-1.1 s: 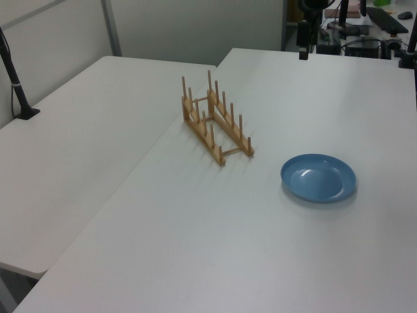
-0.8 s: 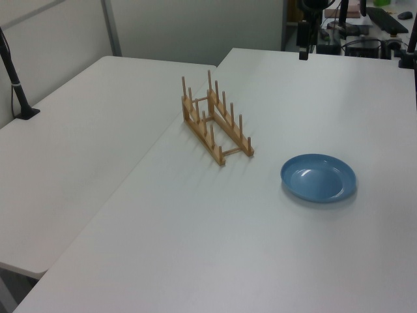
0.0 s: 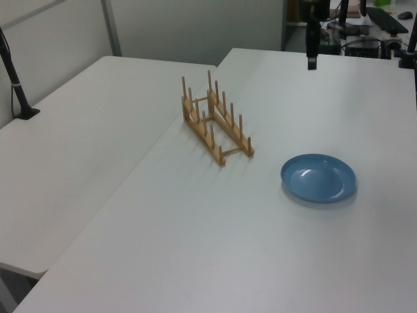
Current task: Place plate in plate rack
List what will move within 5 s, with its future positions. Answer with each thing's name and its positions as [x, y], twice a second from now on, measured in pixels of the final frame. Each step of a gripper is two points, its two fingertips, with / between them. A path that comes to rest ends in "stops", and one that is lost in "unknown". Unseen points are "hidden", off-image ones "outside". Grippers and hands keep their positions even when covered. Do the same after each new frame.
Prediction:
blue plate: [319, 178] [319, 178] [319, 178] [319, 177] [298, 147] [269, 109] [239, 92] [224, 85] [217, 76] [214, 84] [220, 99]
black robot gripper: [312, 68]/[311, 62] [321, 127]/[318, 118] [314, 160]/[311, 151] [307, 156]/[307, 153] [291, 120]/[291, 117] [271, 82]/[271, 79] [252, 66]/[252, 63] [240, 61]/[239, 59] [236, 56]/[233, 53] [235, 64]/[231, 61] [234, 73]/[229, 70]

